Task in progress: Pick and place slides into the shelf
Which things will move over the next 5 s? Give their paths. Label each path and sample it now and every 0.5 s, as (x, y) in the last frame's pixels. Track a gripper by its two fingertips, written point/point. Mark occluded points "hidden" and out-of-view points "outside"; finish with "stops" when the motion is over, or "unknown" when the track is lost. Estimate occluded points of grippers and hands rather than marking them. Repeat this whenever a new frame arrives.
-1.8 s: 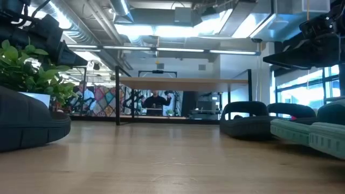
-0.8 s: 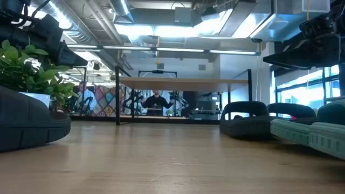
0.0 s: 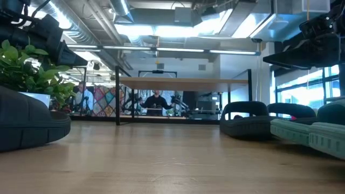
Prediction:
robot's right gripper: (268, 58)/(263, 59) (268, 58)/(263, 59) (268, 52)/(263, 56) (268, 40)/(263, 45) (268, 39)/(263, 44) (268, 39)/(263, 44) (268, 39)/(263, 45) (268, 39)/(263, 45) (268, 39)/(263, 45) (270, 27)/(265, 34) outside

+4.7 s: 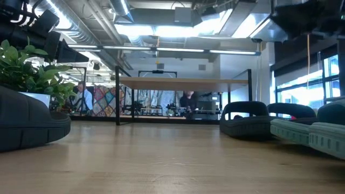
robot's right gripper: (274, 9)/(269, 16) outside (229, 1)/(222, 6) (271, 40)/(263, 44) (306, 73)/(299, 71) (316, 98)/(308, 94) (312, 107)/(305, 103) (310, 107)/(302, 103) (307, 108)/(298, 104) (309, 110)/(291, 102) (323, 112)/(301, 107)

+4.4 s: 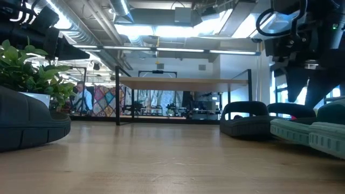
black slide sandal: (301, 121) (301, 121) (301, 121) (301, 121) (301, 121) (301, 120) (300, 119) (299, 119) (286, 82) (265, 54) (246, 75)
robot's right gripper: (307, 109)/(292, 103) (324, 113)/(302, 107) (302, 109)/(291, 104) (293, 106)/(281, 96) (299, 116)/(290, 104) (294, 116)/(287, 103) (293, 113)/(289, 106) (290, 110)/(290, 110) (289, 85)/(289, 85) (232, 50)/(232, 50) (224, 84)/(224, 84)

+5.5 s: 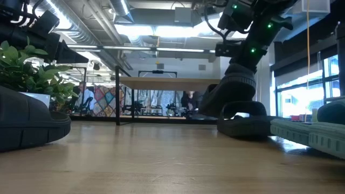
black slide sandal: (228, 96) (232, 102) (234, 106) (235, 106) (235, 107) (234, 108) (230, 113) (230, 114) (229, 115) (226, 117) (224, 117)
black slide sandal: (252, 121) (252, 121) (252, 121) (252, 121) (252, 121) (252, 121) (252, 121) (252, 121) (252, 121) (247, 117) (245, 116)
robot's right gripper: (225, 93)/(225, 93) (229, 95)/(229, 95) (229, 97)/(230, 95) (229, 97)/(230, 93) (226, 64)/(227, 65) (245, 71)/(240, 78) (236, 94)/(234, 96) (230, 99)/(228, 100) (234, 103)/(232, 103) (233, 110)/(232, 107) (235, 121)/(233, 116)

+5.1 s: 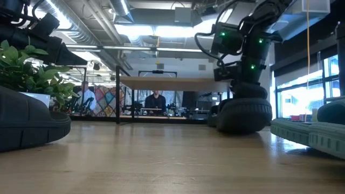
black slide sandal: (244, 116) (246, 117) (248, 119) (250, 121) (250, 121) (250, 121) (250, 121) (247, 116) (253, 109) (250, 106) (231, 90)
robot's right gripper: (235, 120)/(233, 115) (233, 115)/(232, 108) (232, 108)/(231, 102) (237, 83)/(233, 82) (246, 98)/(241, 92) (239, 107)/(237, 98) (239, 115)/(238, 110) (238, 115)/(237, 115) (237, 109)/(237, 109) (231, 111)/(231, 111) (214, 97)/(214, 96)

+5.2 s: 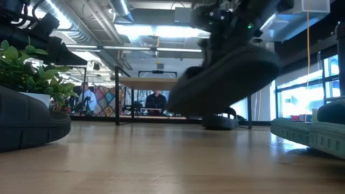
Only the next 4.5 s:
black slide sandal: (220, 118) (220, 118) (220, 118) (220, 118) (220, 118) (220, 118) (221, 118) (223, 118) (224, 118) (230, 117)
black slide sandal: (223, 82) (214, 102) (217, 108) (206, 120) stops
robot's right gripper: (195, 88)/(195, 88) (187, 96)/(187, 96) (192, 103)/(191, 101) (190, 101)/(186, 94) (212, 84)/(208, 81) (215, 112)/(213, 108) (215, 120)/(213, 115) (215, 129)/(214, 126) (223, 127)/(223, 127) (239, 125)/(239, 125)

